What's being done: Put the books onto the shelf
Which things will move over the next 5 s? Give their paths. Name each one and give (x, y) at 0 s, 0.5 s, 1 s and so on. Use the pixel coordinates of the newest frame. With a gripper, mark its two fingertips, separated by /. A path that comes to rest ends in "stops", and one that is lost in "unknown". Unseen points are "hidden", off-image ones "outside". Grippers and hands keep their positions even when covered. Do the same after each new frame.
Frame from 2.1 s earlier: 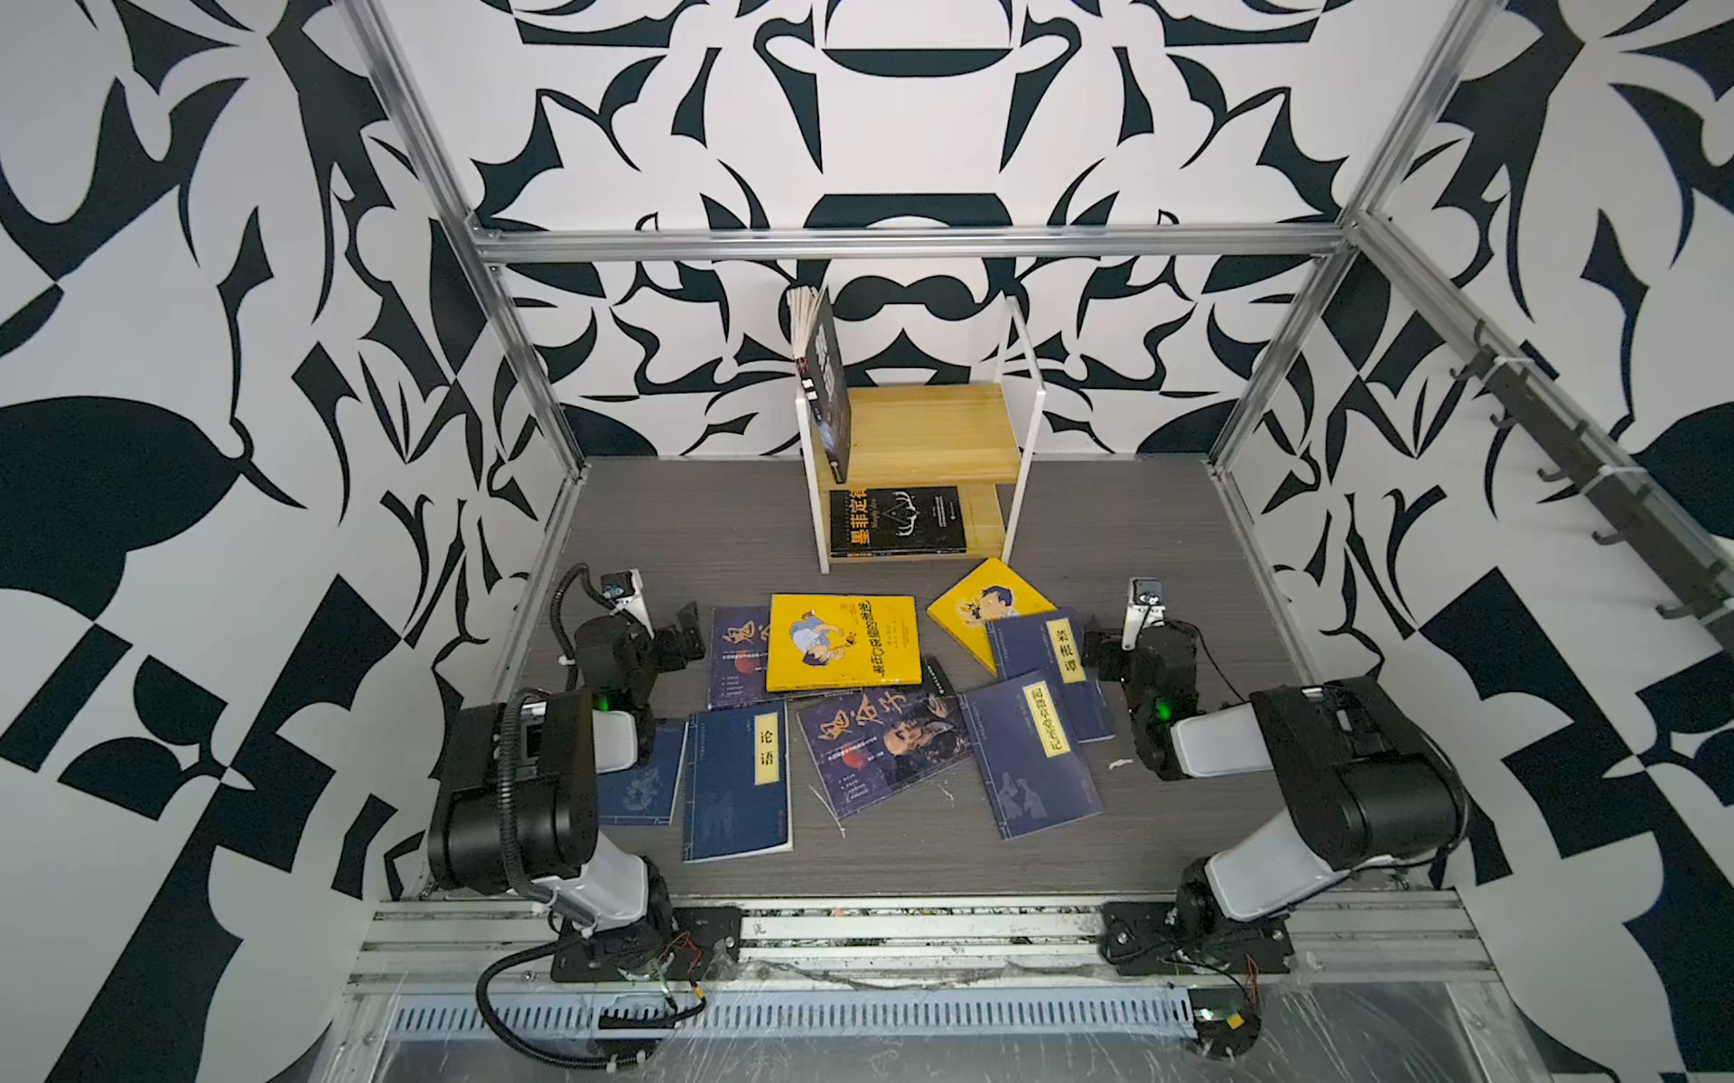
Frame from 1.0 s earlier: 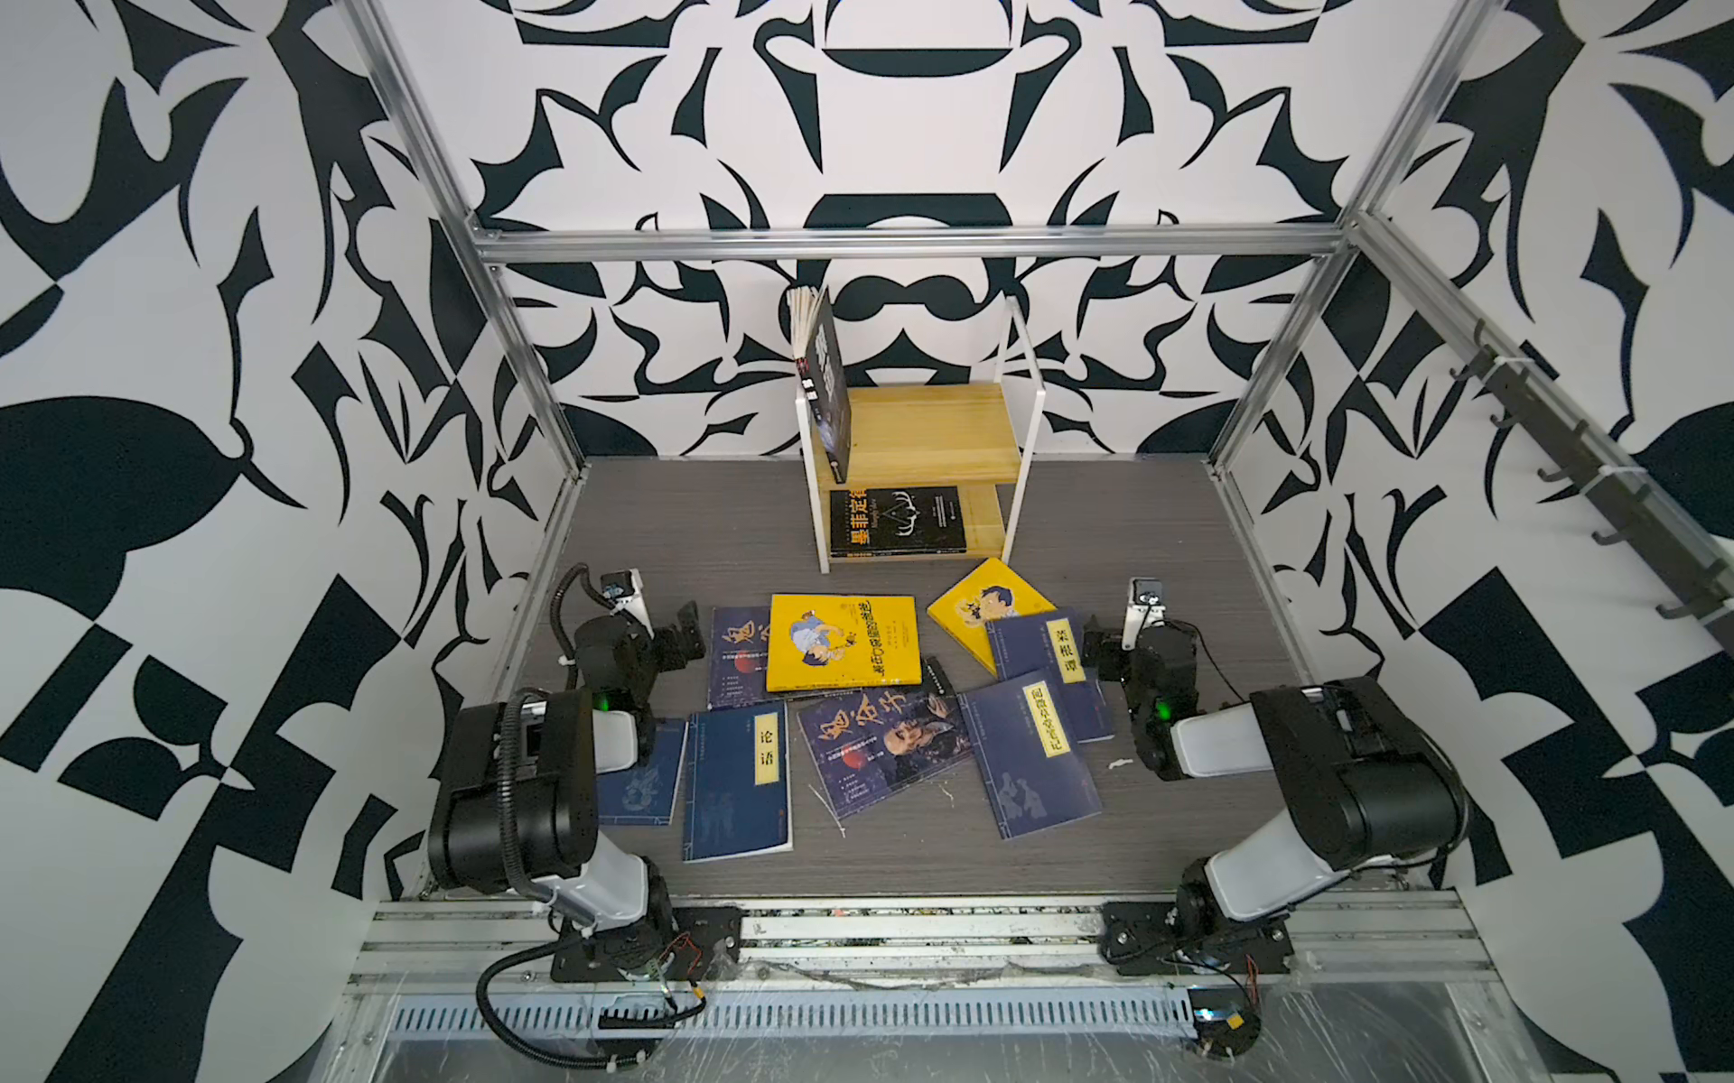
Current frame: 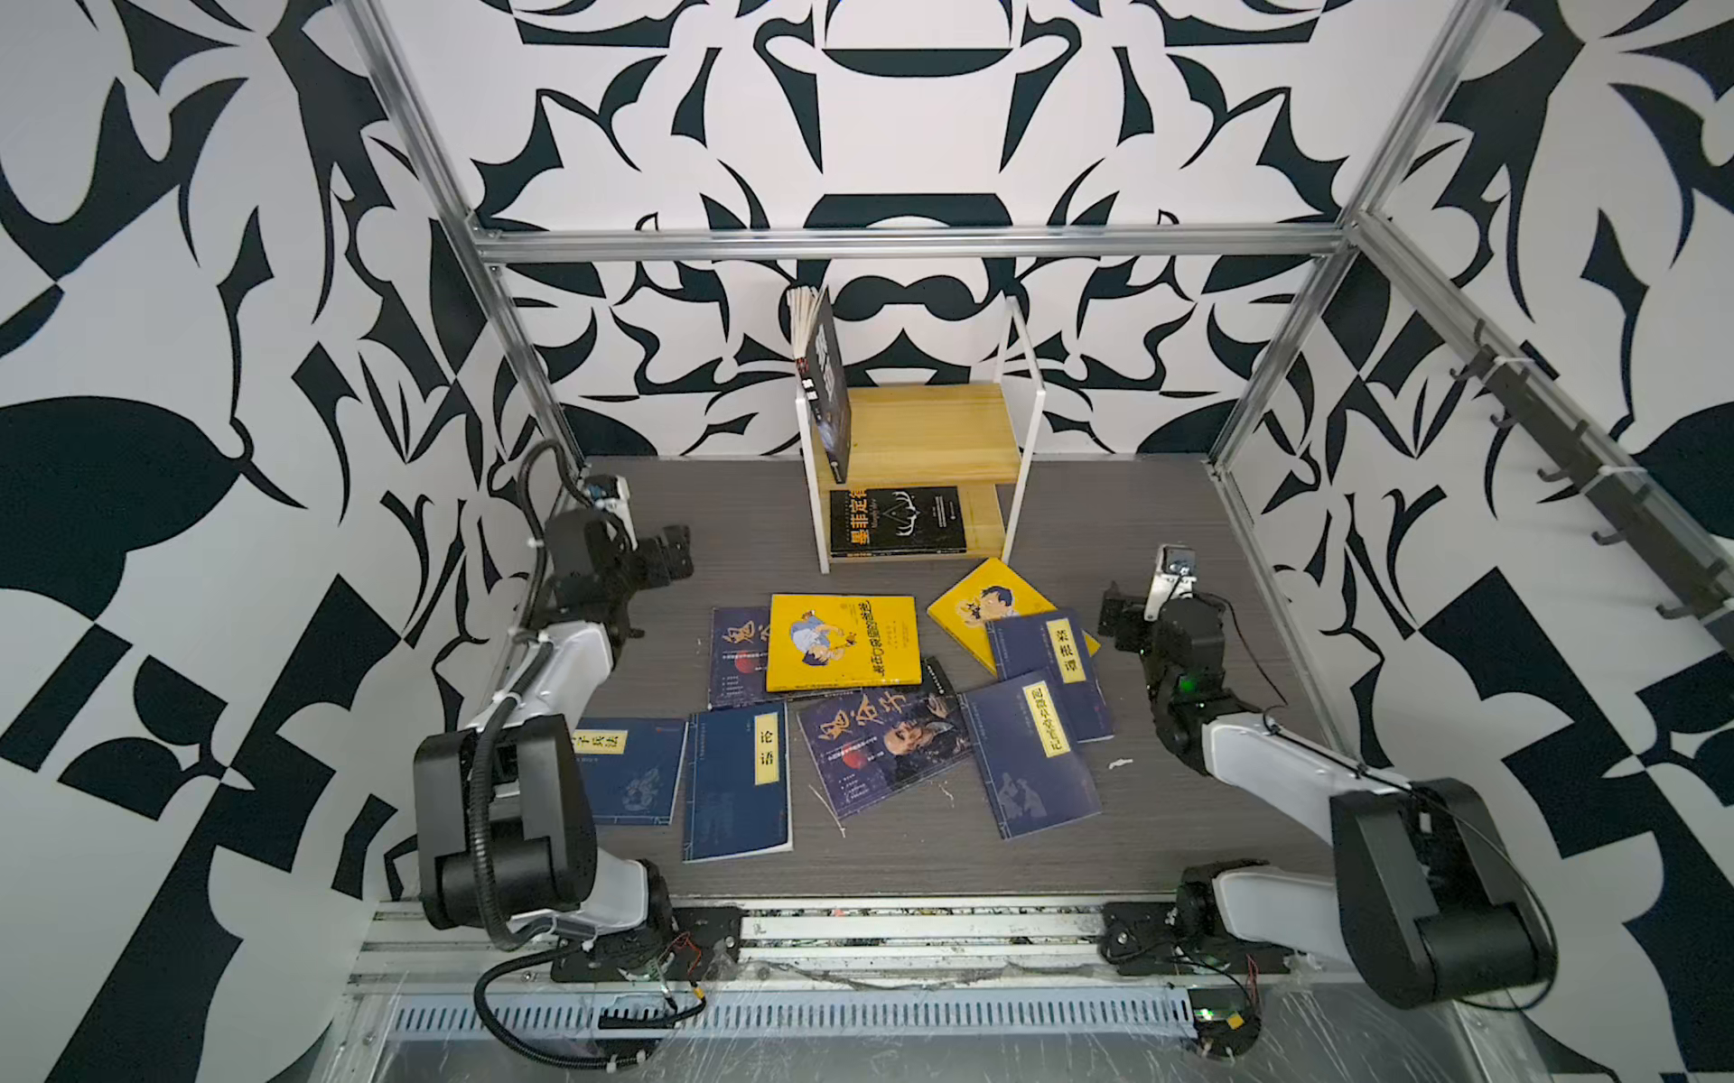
yellow book with cartoon cover: (843, 642) (843, 642) (843, 642) (843, 641) (842, 635) (841, 623) (863, 599) (859, 563) (839, 558) (819, 562) (802, 566)
robot's left gripper: (621, 543)/(687, 532) (701, 608)/(751, 581) (740, 650)/(780, 612) (759, 653)/(785, 623) (771, 654)/(786, 638) (771, 654)/(787, 636) (731, 614)/(766, 575) (743, 574)/(763, 540) (769, 574)/(781, 551) (764, 566)/(766, 562) (751, 566)/(753, 561)
robot's right gripper: (1114, 587)/(1186, 595) (1002, 574)/(1054, 578) (923, 619)/(958, 630) (894, 622)/(921, 637) (887, 611)/(901, 624) (881, 608)/(883, 611) (919, 577)/(920, 580) (916, 551)/(917, 555) (880, 542)/(880, 546) (885, 554)/(887, 569) (909, 571)/(938, 572)

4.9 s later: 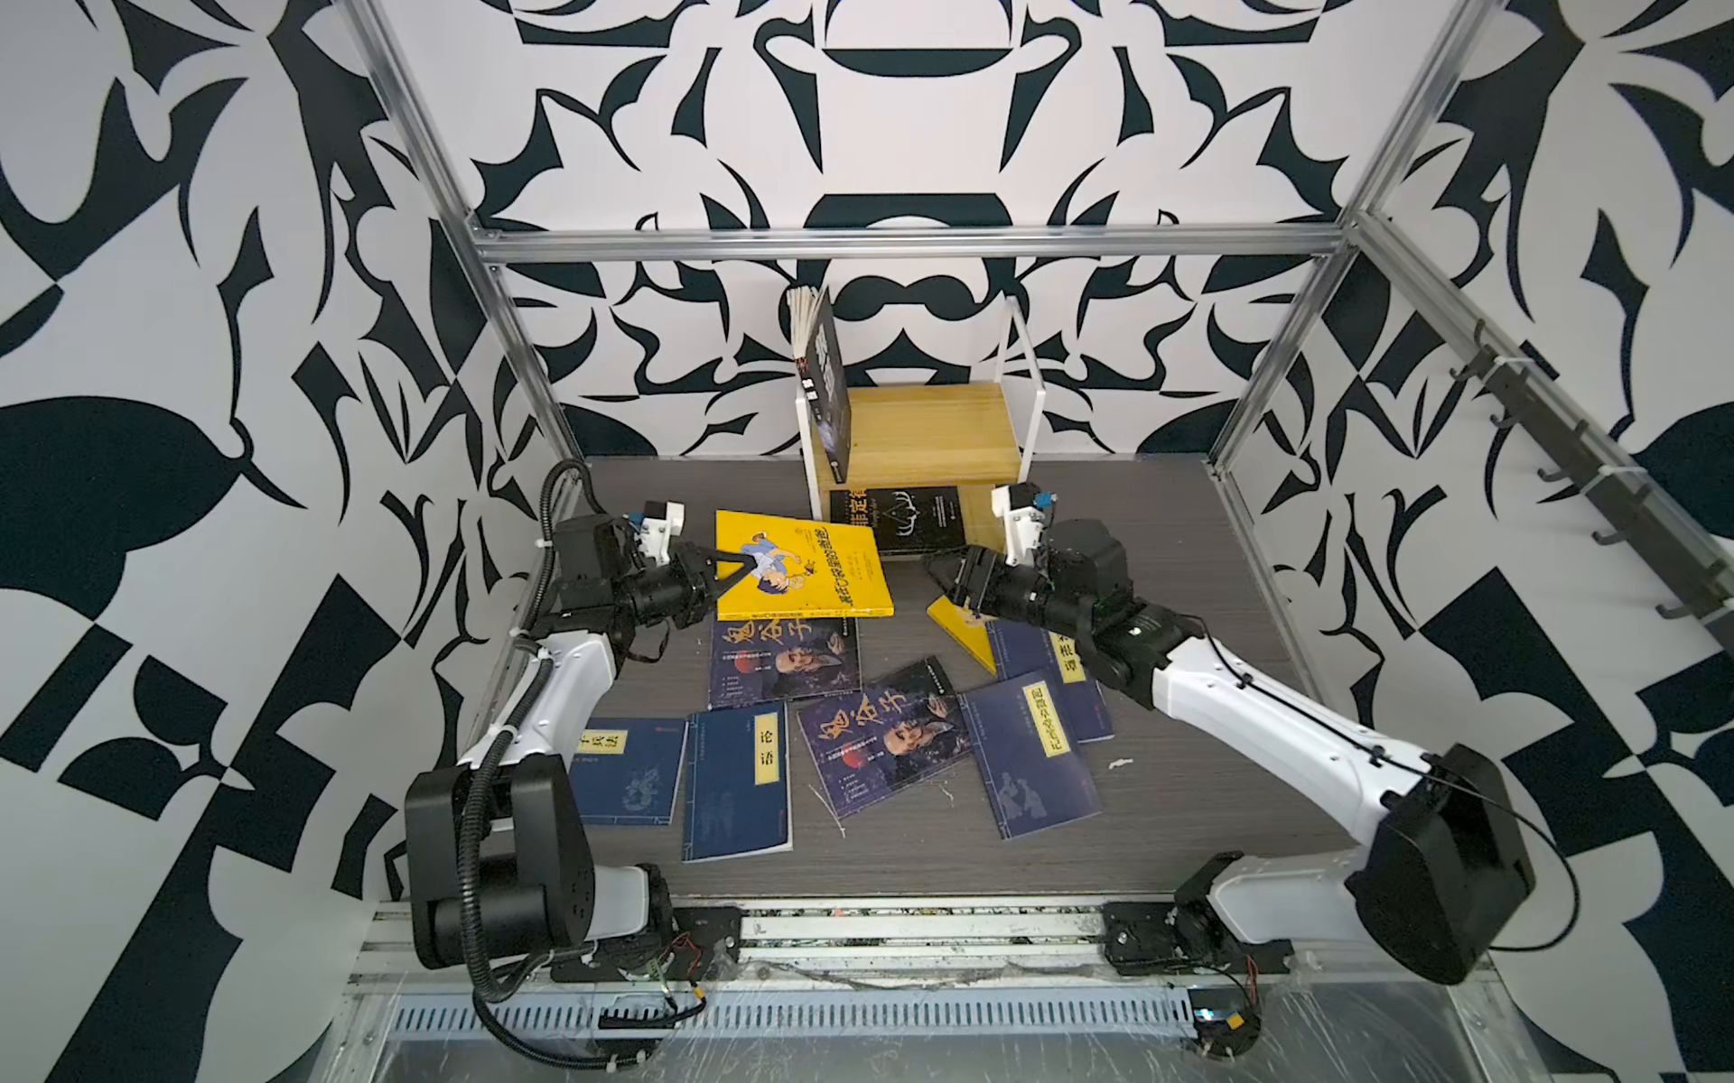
yellow book with cartoon cover: (802, 566) (802, 568) (802, 569) (802, 574) (826, 596) (865, 544) (910, 481) (940, 425) (905, 395) (881, 374) (878, 374)
robot's left gripper: (751, 567)/(754, 562) (751, 569)/(753, 564) (751, 570)/(753, 565) (751, 573)/(754, 566) (707, 573)/(733, 539) (663, 580)/(713, 552) (666, 618)/(719, 595) (682, 618)/(737, 608) stops
robot's right gripper: (921, 562)/(945, 570) (834, 639)/(869, 593) (806, 636)/(826, 584) (806, 605)/(807, 602) (844, 613)/(845, 611) (896, 582)/(899, 579) (945, 513)/(948, 512) (952, 453)/(955, 453) (916, 422)/(918, 422) (892, 399)/(895, 399) (882, 401)/(885, 401)

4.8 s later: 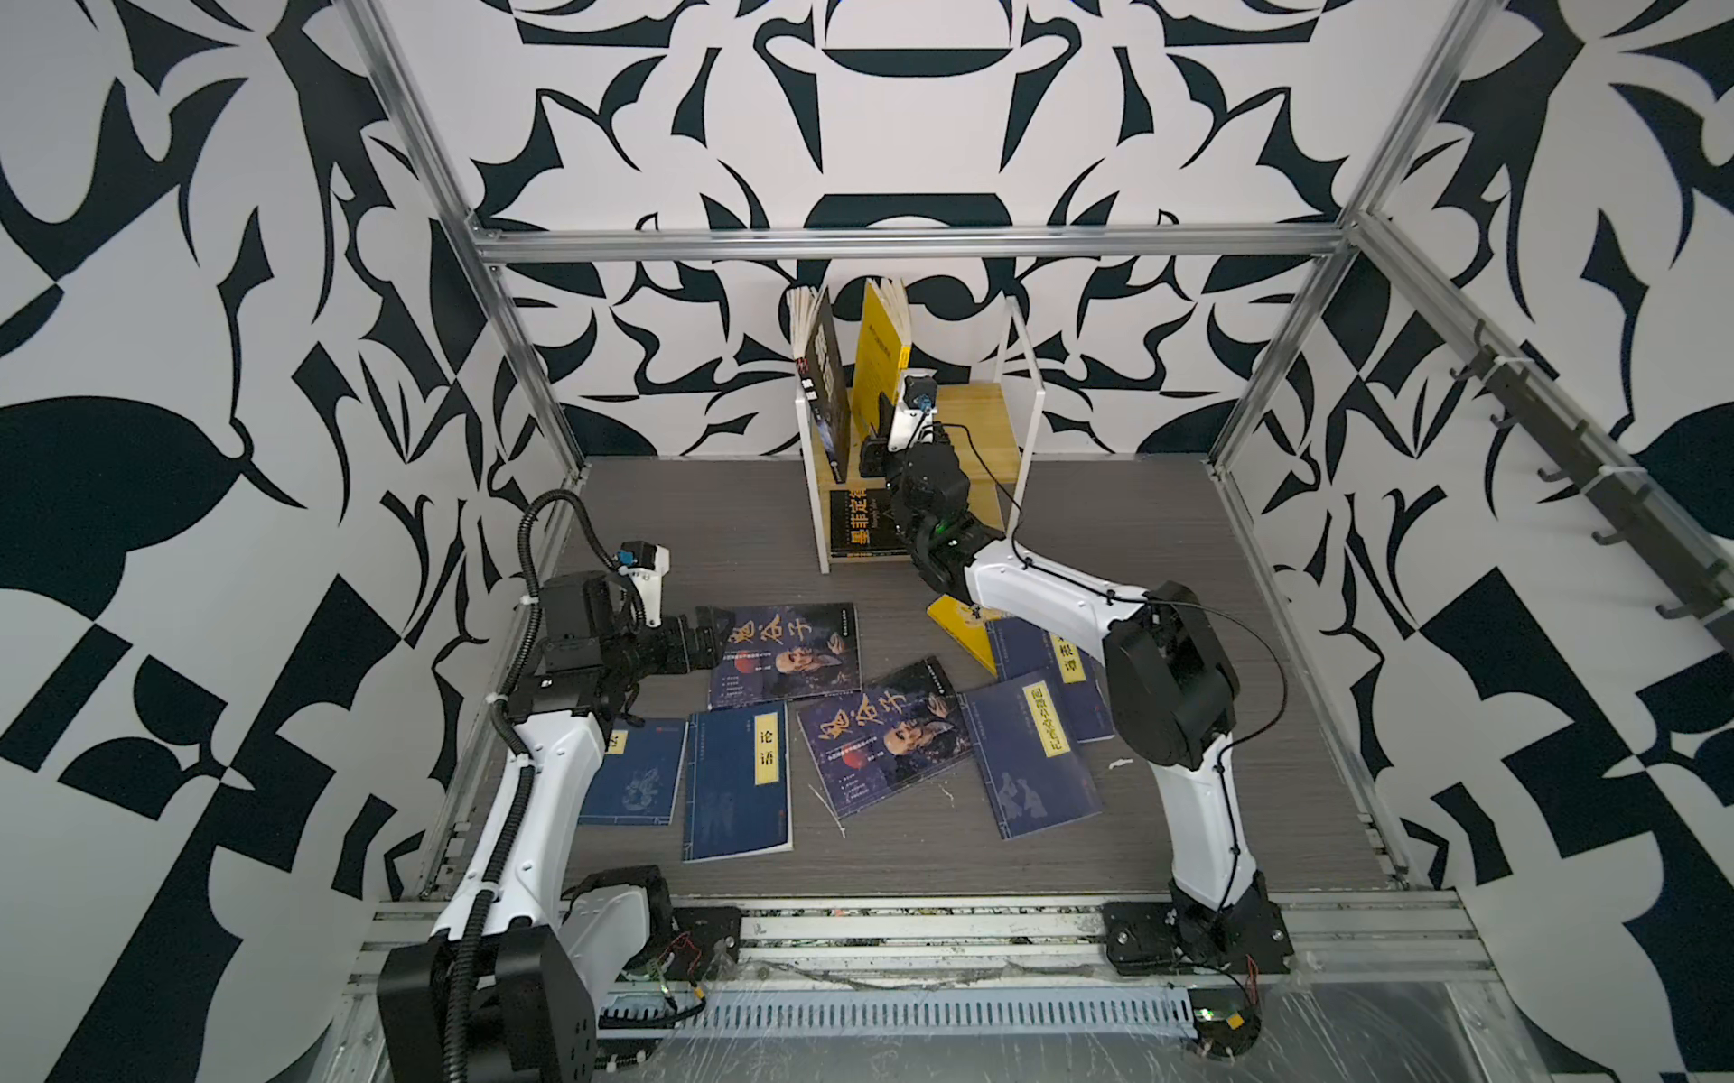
yellow book with cartoon cover: (881, 374) (875, 374) (843, 382) stops
robot's right gripper: (885, 400)/(888, 400) (875, 403)/(879, 403) (844, 438)/(862, 434) (853, 472)/(882, 461) (916, 425)/(919, 424) (897, 425)/(898, 425) (861, 442)/(862, 441) (861, 445)/(862, 445) (857, 361)/(858, 361) (823, 373)/(824, 372) (850, 395)/(850, 394)

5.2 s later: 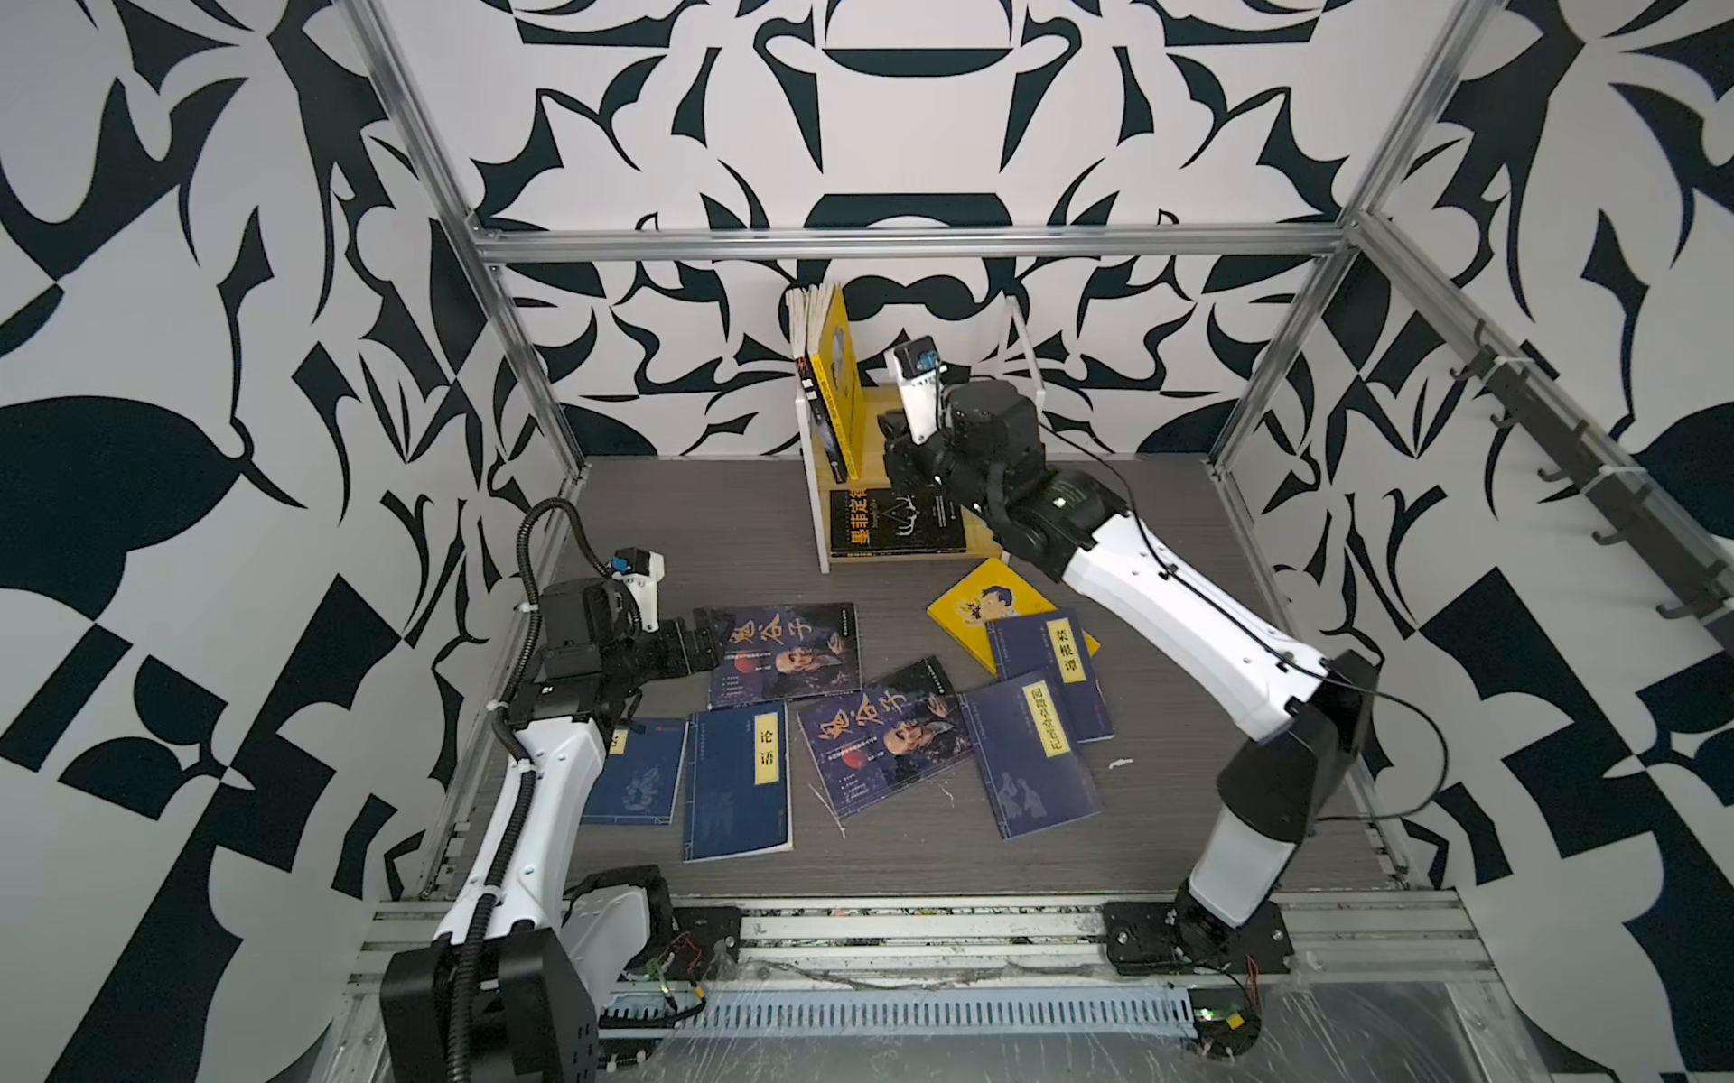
dark purple book with gold lettering: (783, 653) (783, 653) (783, 653) (784, 652) (786, 649) (792, 640) (807, 618) (808, 603) (800, 592) (793, 582) (791, 579)
robot's left gripper: (670, 629)/(731, 619) (671, 647)/(730, 630) (682, 657)/(731, 635) (701, 673)/(735, 653) (717, 667)/(738, 654) (720, 663)/(737, 652) (716, 658)/(746, 641) (690, 604)/(733, 574) (730, 599)/(745, 573) stops
robot's right gripper: (879, 418)/(886, 414) (898, 573)/(935, 561) (879, 622)/(910, 623) (850, 644)/(877, 655) (838, 649)/(863, 664) (838, 642)/(851, 653) (849, 630)/(851, 632) (874, 587)/(876, 590) (865, 579)/(866, 581) (854, 587)/(859, 596) (901, 600)/(922, 609)

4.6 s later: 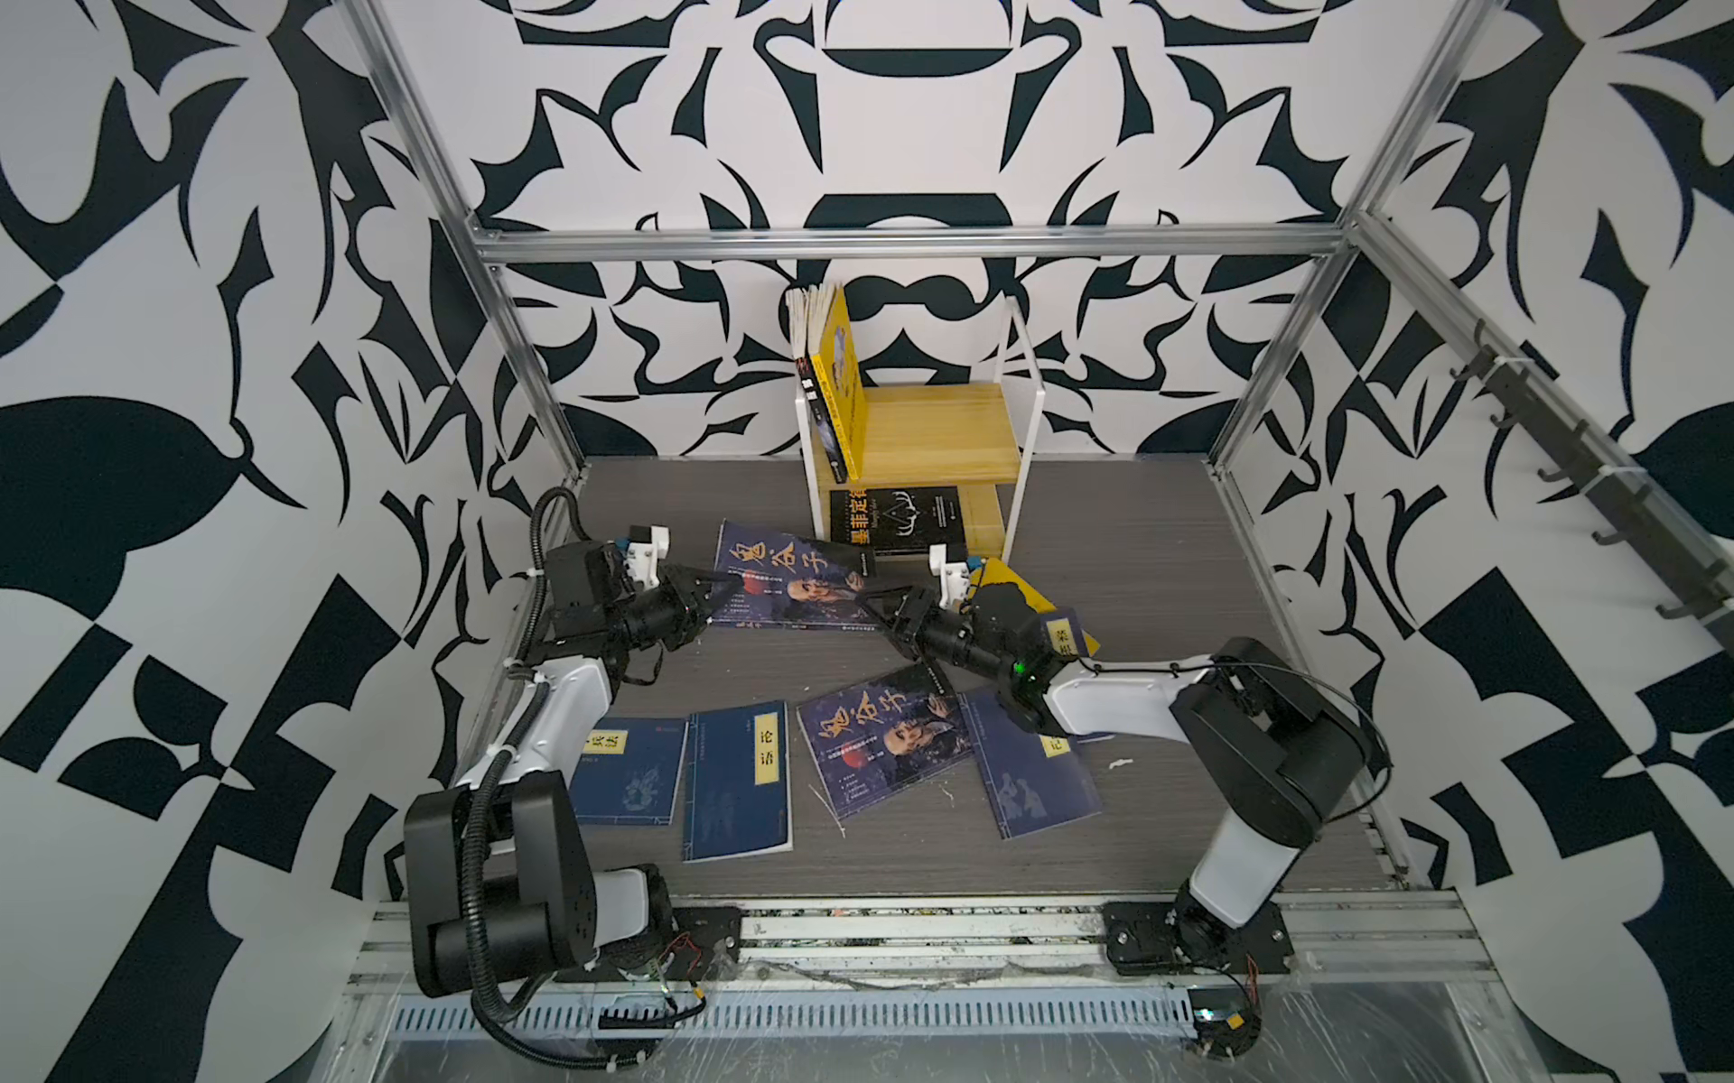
dark purple book with gold lettering: (791, 579) (791, 579) (792, 582) (793, 589) (805, 590) (857, 577) (895, 540) (897, 525) stops
robot's left gripper: (736, 585)/(739, 579) (735, 586)/(738, 580) (736, 589)/(738, 582) (738, 595)/(741, 588) (738, 601)/(749, 581) (705, 613)/(733, 582) (657, 616)/(704, 585) (623, 618)/(681, 590) stops
robot's right gripper: (861, 593)/(869, 607) (895, 605)/(922, 606) (814, 684)/(827, 642) (802, 645)/(806, 611) (801, 604)/(802, 599) (862, 589)/(862, 584) (920, 547)/(920, 542) (915, 538)/(915, 533) stops

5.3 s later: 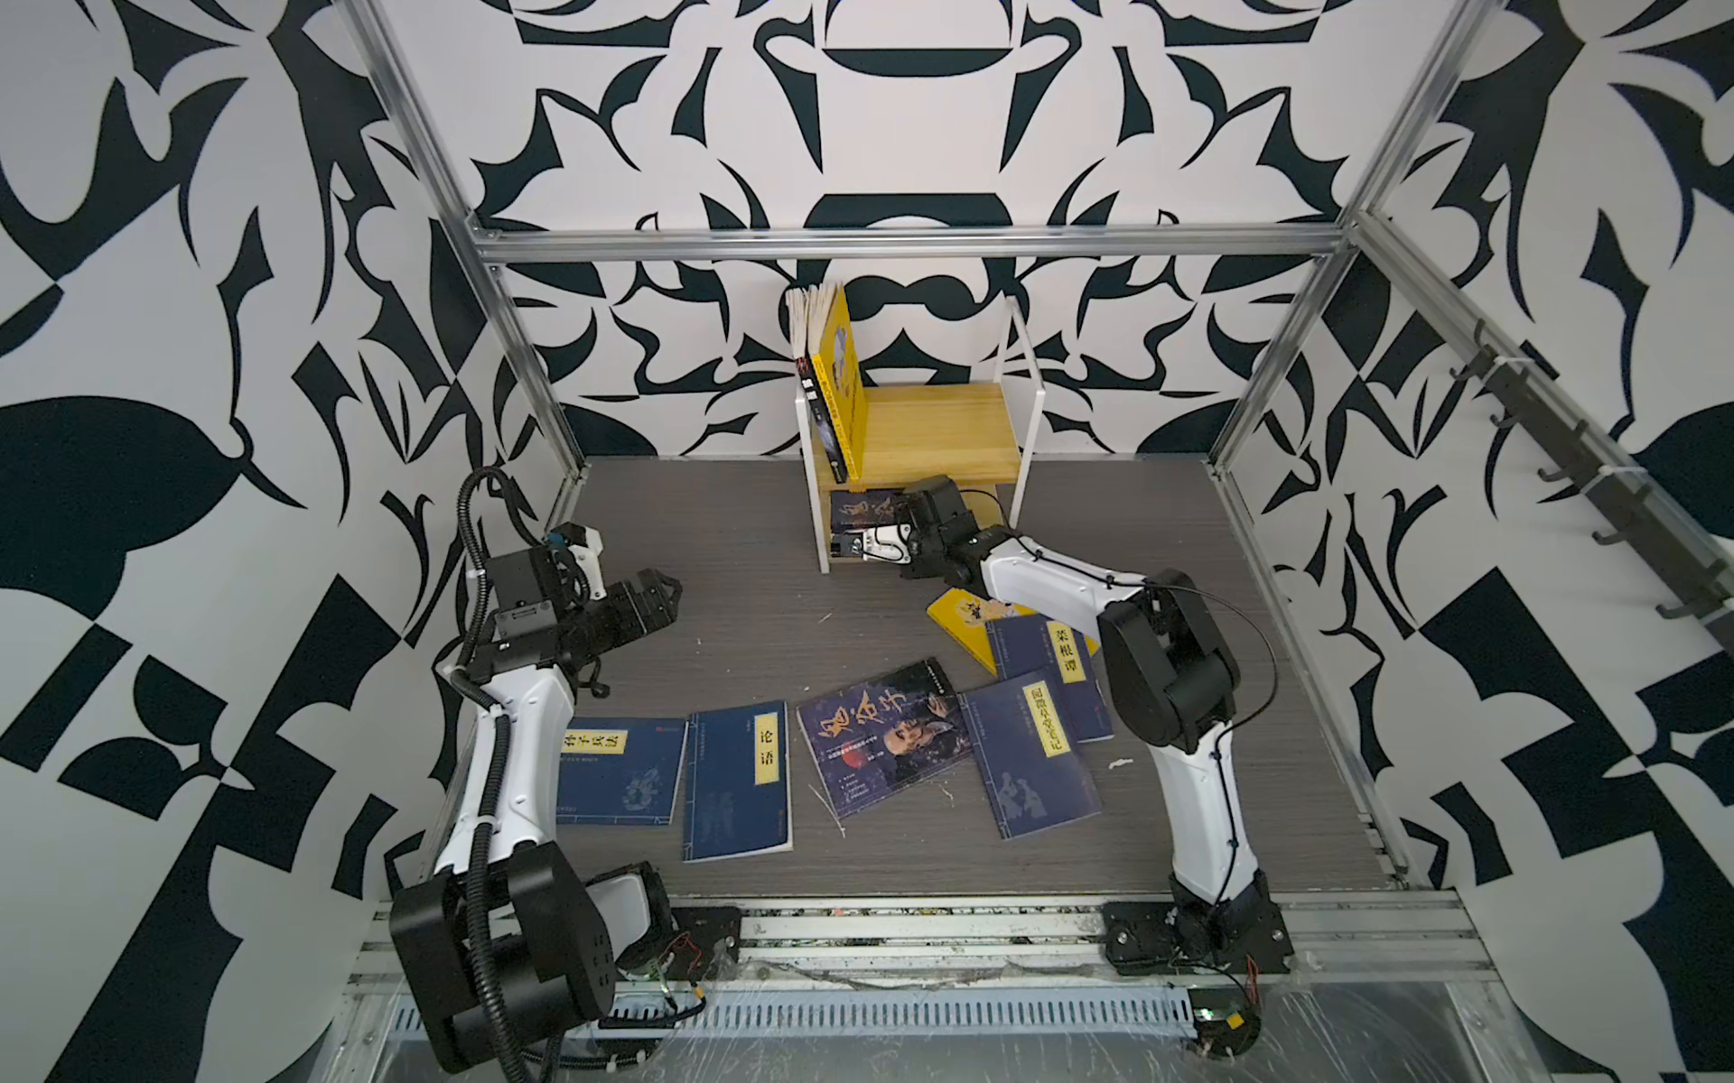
robot's right gripper: (898, 534)/(898, 529) (903, 575)/(902, 543) (912, 577)/(911, 535) (913, 569)/(913, 528) (914, 583)/(913, 546) (910, 563)/(911, 539) (910, 557)/(910, 534) stops

